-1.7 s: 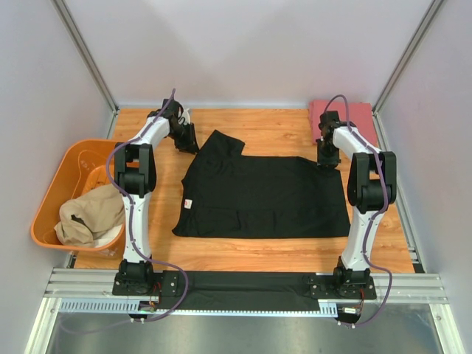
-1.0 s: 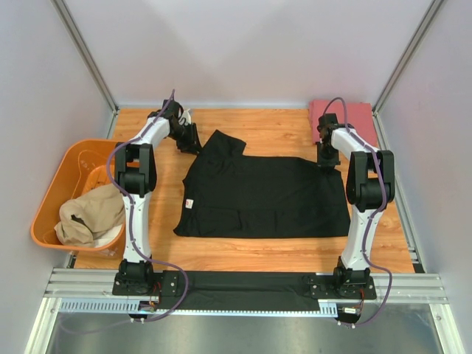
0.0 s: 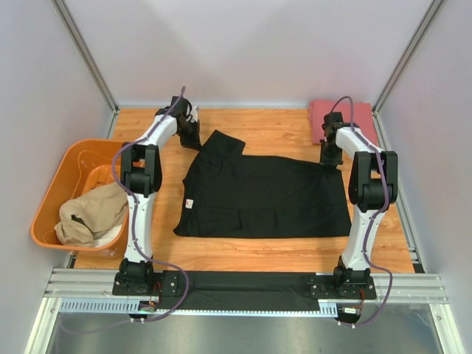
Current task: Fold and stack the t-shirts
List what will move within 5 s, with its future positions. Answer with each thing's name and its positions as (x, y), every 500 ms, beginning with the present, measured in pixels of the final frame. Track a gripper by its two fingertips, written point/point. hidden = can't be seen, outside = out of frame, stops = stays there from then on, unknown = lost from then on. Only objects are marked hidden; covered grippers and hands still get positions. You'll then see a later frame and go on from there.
black t-shirt: (259, 194) (261, 195) (264, 202) (265, 207) (265, 208) (265, 209) (265, 209) (265, 210) (263, 210) (261, 203) (259, 196)
robot's left gripper: (202, 150)/(202, 150) (200, 145)/(200, 145) (196, 162)/(196, 162) (196, 183)/(196, 183) (194, 189)/(194, 189) (194, 192)/(194, 192) (193, 194)/(193, 194) (192, 200)/(192, 200) (187, 196)/(197, 195) (201, 209)/(209, 207) (201, 200)/(208, 199)
robot's right gripper: (328, 171)/(328, 171) (334, 166)/(334, 166) (343, 177)/(343, 177) (344, 191)/(344, 191) (344, 197)/(344, 197) (344, 198)/(344, 198) (344, 199)/(344, 199) (344, 201)/(344, 201) (333, 192)/(349, 196) (301, 187)/(314, 190) (299, 199)/(312, 202)

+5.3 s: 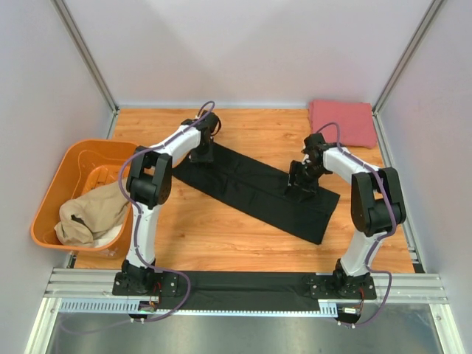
black t-shirt: (258, 192) (252, 188) (252, 189) (248, 193) (243, 193) stops
robot's left gripper: (199, 166)/(206, 166) (199, 157)/(207, 155) (206, 160)/(213, 159) (221, 146)/(227, 146) (215, 138)/(223, 139) (218, 205)/(224, 206) (214, 221)/(222, 221) (208, 258)/(219, 253) (217, 261)/(226, 255) (223, 264)/(228, 260) (222, 263)/(228, 257)
robot's right gripper: (285, 194)/(299, 199) (290, 187)/(305, 189) (287, 208)/(304, 208) (254, 231)/(271, 232) (240, 209)/(260, 209) (269, 220)/(284, 219) (280, 240)/(291, 241) (279, 246)/(290, 249) stops

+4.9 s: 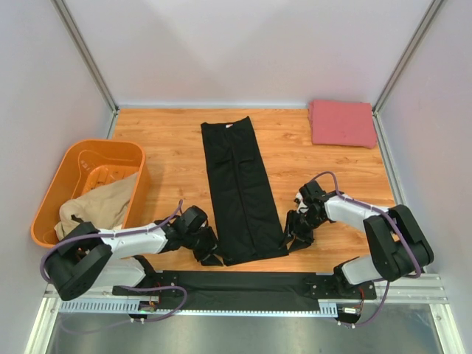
black t-shirt: (243, 193) (243, 193) (242, 191) (238, 179) (235, 163) (234, 159) (233, 157) stops
robot's left gripper: (222, 263)/(228, 258) (225, 258)/(230, 254) (226, 256)/(226, 256) (219, 232)/(219, 232) (212, 177)/(212, 177) (209, 162)/(209, 162) (207, 160)/(207, 160) (206, 154)/(207, 153) (222, 169)/(222, 169) (223, 142)/(224, 142) (211, 144)/(213, 144)
robot's right gripper: (280, 247)/(288, 250) (279, 247)/(286, 251) (283, 249)/(283, 249) (270, 215)/(270, 215) (256, 164)/(256, 164) (256, 154)/(256, 154) (255, 150)/(257, 151) (261, 149)/(268, 152) (237, 158)/(239, 158) (242, 164)/(244, 165) (242, 147)/(247, 149)

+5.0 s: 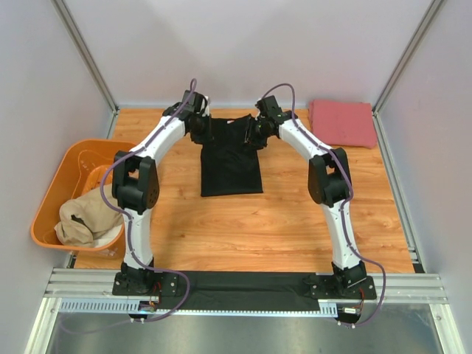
black t-shirt: (231, 156) (231, 156) (231, 156) (231, 156) (232, 156) (232, 156) (233, 155) (235, 154) (235, 154) (236, 162) (235, 172)
robot's left gripper: (211, 144)/(213, 144) (196, 151)/(201, 150) (197, 155)/(201, 154) (200, 152)/(203, 151) (198, 153)/(202, 152) (215, 139)/(215, 139) (218, 149)/(218, 149) (211, 146)/(213, 145) (225, 171)/(226, 171) (222, 195)/(222, 195) (204, 214)/(209, 212)
robot's right gripper: (242, 147)/(247, 149) (246, 149)/(256, 151) (247, 145)/(256, 147) (254, 147)/(255, 147) (255, 139)/(261, 141) (243, 133)/(244, 134) (232, 150)/(232, 151) (255, 140)/(257, 142) (246, 160)/(248, 162) (253, 191)/(255, 193) (268, 209)/(274, 213)

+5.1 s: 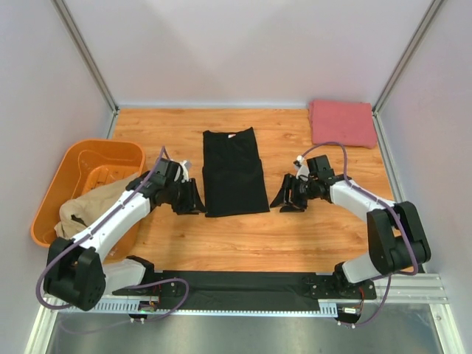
black t-shirt: (235, 174) (235, 174) (235, 174) (235, 174) (235, 174) (235, 174) (235, 174) (235, 174) (234, 174) (234, 175) (237, 193)
robot's left gripper: (199, 213)/(205, 211) (214, 200)/(221, 200) (234, 205)/(240, 209) (209, 206)/(218, 207) (195, 211)/(203, 210) (195, 212)/(204, 210) (196, 206)/(206, 204) (201, 205)/(211, 202) (208, 205)/(216, 201) (216, 203)/(216, 203) (210, 222)/(210, 222)
robot's right gripper: (270, 206)/(279, 210) (270, 207)/(279, 211) (280, 205)/(288, 210) (272, 207)/(281, 212) (264, 202)/(272, 204) (259, 203)/(267, 205) (259, 202)/(268, 204) (262, 199)/(271, 202) (255, 199)/(264, 202) (255, 203)/(255, 203) (265, 222)/(265, 222)

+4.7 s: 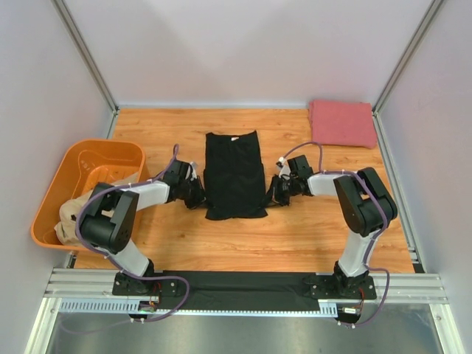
black t-shirt: (235, 177) (239, 204) (239, 210) (236, 190) (235, 182) (235, 176) stops
robot's left gripper: (212, 206)/(212, 206) (211, 236)/(211, 236) (211, 241)/(211, 241) (214, 191)/(214, 191) (216, 168)/(216, 168) (209, 145)/(214, 142) (203, 159)/(211, 157) (207, 148)/(214, 148) (210, 148)/(216, 147) (210, 150)/(216, 150) (210, 152)/(216, 152)
robot's right gripper: (260, 207)/(260, 207) (269, 238)/(269, 238) (271, 241)/(271, 241) (262, 195)/(262, 195) (258, 173)/(258, 173) (267, 145)/(272, 151) (269, 153)/(278, 159) (264, 154)/(272, 159) (261, 151)/(268, 156) (261, 155)/(268, 160) (261, 156)/(269, 161)

